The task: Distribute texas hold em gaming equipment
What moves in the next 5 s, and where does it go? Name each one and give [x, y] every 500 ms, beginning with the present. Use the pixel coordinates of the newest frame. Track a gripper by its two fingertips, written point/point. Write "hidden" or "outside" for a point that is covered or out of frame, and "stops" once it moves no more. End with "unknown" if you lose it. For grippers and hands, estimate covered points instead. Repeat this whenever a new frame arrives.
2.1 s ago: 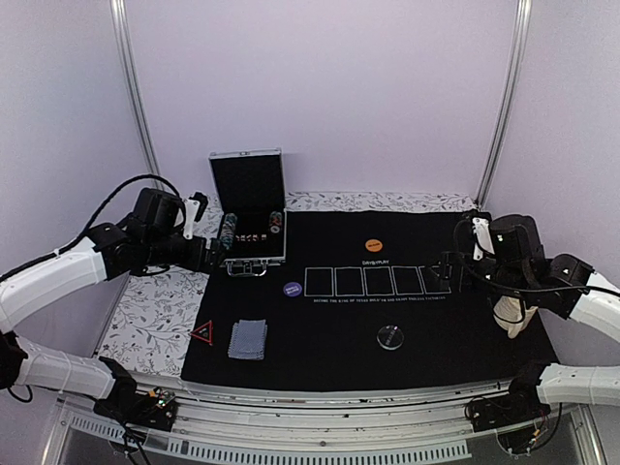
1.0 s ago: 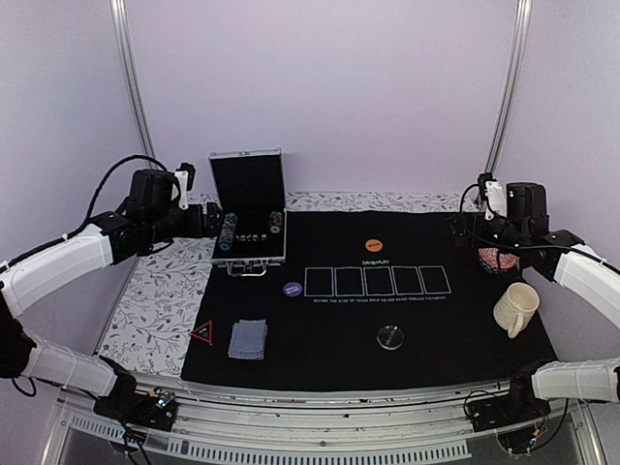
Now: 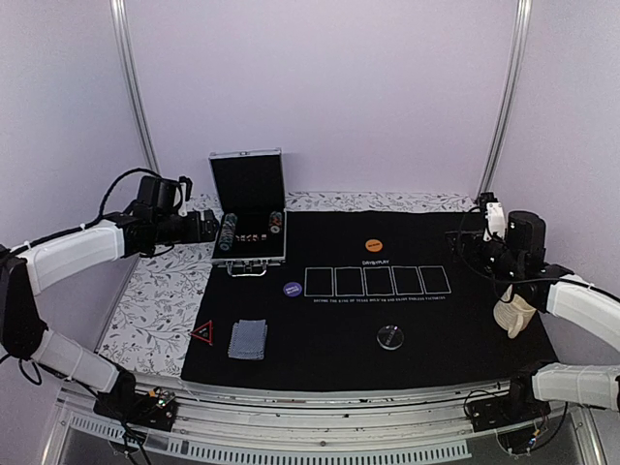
left gripper: [219, 223]/[216, 231] [227, 222]/[222, 231] [228, 221]/[219, 229] [223, 226]/[213, 233] [226, 239]/[217, 246] [228, 240]/[220, 249] [227, 219]/[218, 227] [239, 196]/[232, 205] [240, 196]/[236, 205] [244, 206]/[240, 217] [238, 225]/[232, 238]
right gripper: [445, 233]/[450, 250] [439, 231]/[448, 254] [432, 234]/[444, 257] [429, 237]/[443, 260] [427, 241]/[442, 262] [425, 241]/[441, 263] [425, 241]/[441, 263] [432, 229]/[448, 252] [437, 216]/[457, 241] [437, 220]/[456, 244] [437, 223]/[455, 247]

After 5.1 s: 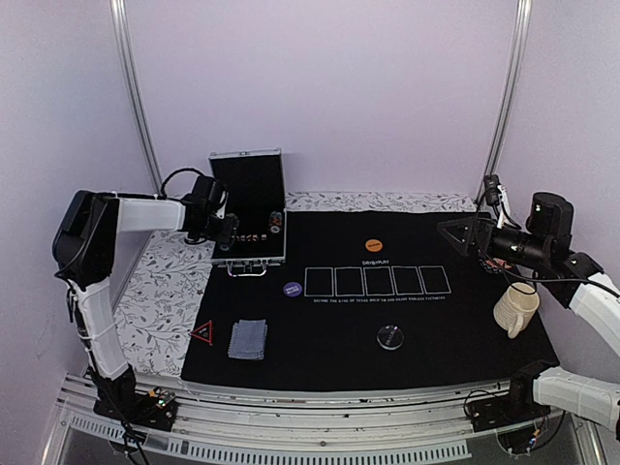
left gripper: [235, 230]/[230, 243] [235, 234]/[229, 248] [238, 232]/[230, 245] [233, 229]/[224, 241] [229, 233]/[219, 239] [226, 237]/[217, 243] [225, 239]/[217, 245] [226, 240]/[220, 248] stops
right gripper: [437, 224]/[455, 247] [439, 226]/[456, 249] [437, 230]/[455, 252] [438, 230]/[458, 253] [444, 230]/[464, 256] [442, 234]/[460, 258] [440, 235]/[459, 259] [439, 237]/[458, 260] stops

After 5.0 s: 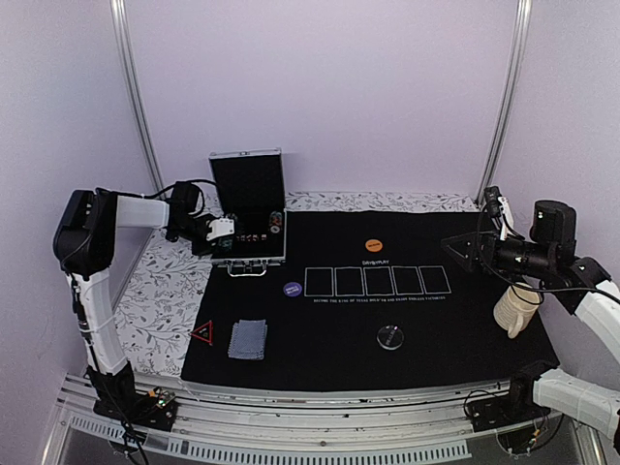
green poker chip stack: [226, 241] [226, 241] [226, 241] [227, 241] [228, 229] [254, 193] [293, 225] [315, 303] [321, 326] [324, 336] [325, 335]
left gripper: [228, 239]/[223, 251] [229, 239]/[224, 251] [229, 238]/[225, 250] [230, 237]/[226, 249] [231, 225]/[227, 236] [257, 188]/[253, 201] [298, 219]/[293, 232] [319, 298]/[312, 310] [325, 322]/[317, 332] [328, 331]/[319, 341] [328, 330]/[320, 340]
right gripper: [441, 240]/[460, 264] [441, 241]/[460, 264] [441, 242]/[460, 264] [440, 243]/[459, 265] [441, 241]/[460, 264] [440, 234]/[460, 257] [429, 240]/[450, 262] [389, 283]/[406, 303] [345, 325]/[358, 344] [326, 335]/[339, 353] [320, 335]/[331, 350]

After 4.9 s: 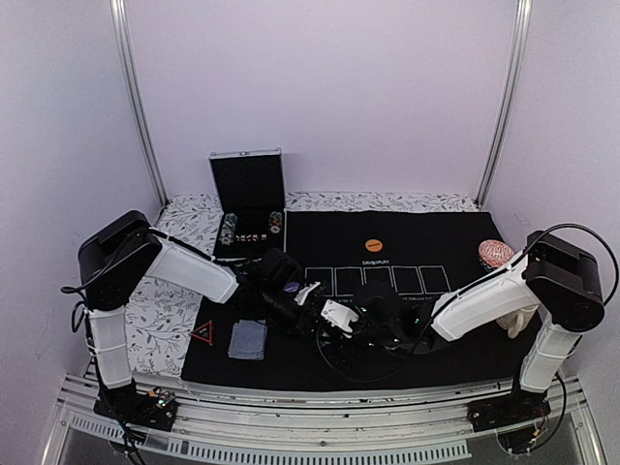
green poker chip stack: [325, 335] [325, 335] [325, 335] [325, 335] [328, 335] [336, 336] [346, 321] [349, 300] [391, 261] [416, 243] [418, 244]
left gripper: [328, 330]/[320, 340] [328, 330]/[320, 340] [328, 330]/[320, 340] [328, 330]/[320, 340] [328, 328]/[318, 339] [326, 315]/[316, 324] [306, 289]/[299, 297] [285, 270]/[277, 278] [279, 266]/[271, 275] [274, 265]/[267, 274] [271, 264]/[264, 274]
right gripper: [321, 335]/[332, 351] [320, 334]/[329, 347] [320, 334]/[329, 346] [320, 333]/[329, 344] [322, 331]/[331, 343] [331, 331]/[339, 344] [341, 316]/[349, 329] [344, 295]/[351, 309] [385, 260]/[397, 267] [409, 244]/[423, 247] [410, 244]/[424, 247]

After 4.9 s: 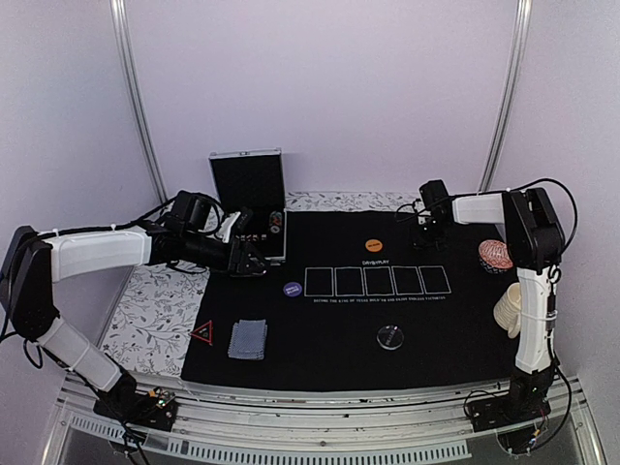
green poker chip stack: [418, 244] [404, 248] [330, 280] [287, 303] stops
left gripper: [271, 264]/[264, 274] [269, 264]/[262, 274] [262, 262]/[257, 273] [254, 259]/[250, 272] [250, 258]/[246, 271] [248, 256]/[243, 269] [254, 246]/[249, 258] [264, 234]/[257, 243] [273, 221]/[266, 229] [276, 224]/[269, 233] [278, 221]/[272, 233]
right gripper: [410, 244]/[424, 247] [396, 249]/[410, 252] [323, 279]/[337, 286] [280, 301]/[294, 309] [279, 305]/[294, 313] [278, 306]/[294, 315] [290, 303]/[307, 314] [305, 298]/[323, 310] [321, 294]/[340, 307] [323, 295]/[340, 308] [323, 301]/[340, 311]

